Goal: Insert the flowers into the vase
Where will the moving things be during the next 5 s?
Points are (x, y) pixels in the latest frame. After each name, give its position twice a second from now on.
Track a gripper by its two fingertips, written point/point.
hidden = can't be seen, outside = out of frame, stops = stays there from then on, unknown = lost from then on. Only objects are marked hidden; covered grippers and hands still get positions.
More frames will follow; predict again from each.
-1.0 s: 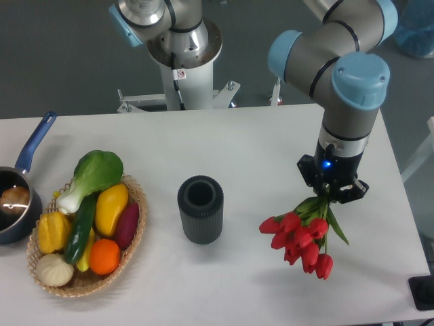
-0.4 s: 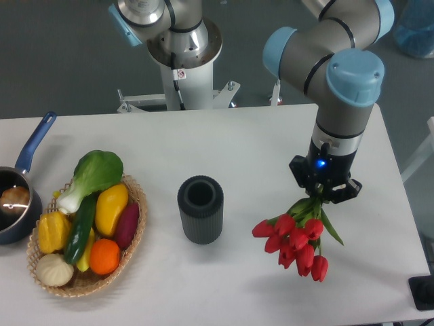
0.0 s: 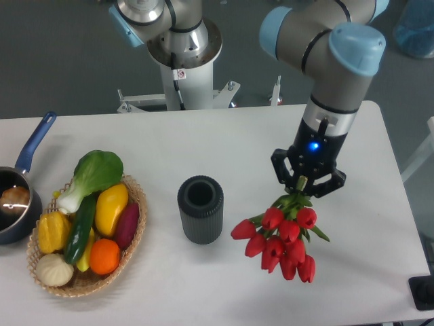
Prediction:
red tulip bouquet: (283, 234) (266, 215) (249, 188) (231, 160) (215, 141) (202, 139) (197, 148) (197, 158) (197, 168) (199, 178) (198, 184)
gripper: (295, 205)/(291, 203) (271, 193)/(268, 192) (263, 181)/(260, 179) (237, 165)/(234, 163) (215, 150)/(212, 148) (201, 159)/(198, 157) (205, 168)/(202, 165) (201, 173)/(198, 170) (201, 184)/(197, 180) (203, 190)/(200, 186) (201, 194)/(198, 191)

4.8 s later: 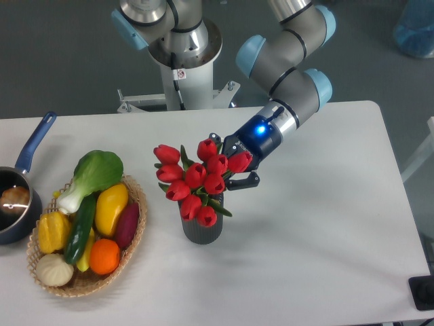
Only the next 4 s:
red tulip bouquet: (199, 183) (197, 186) (196, 189) (195, 183) (194, 175) (194, 171) (198, 168) stops
gripper: (203, 193)/(199, 189) (200, 194)/(197, 191) (200, 198)/(195, 193) (206, 200)/(194, 188) (224, 206)/(194, 175) (227, 204)/(197, 174) (243, 202)/(212, 174) (268, 195)/(234, 170) (306, 199)/(271, 176)

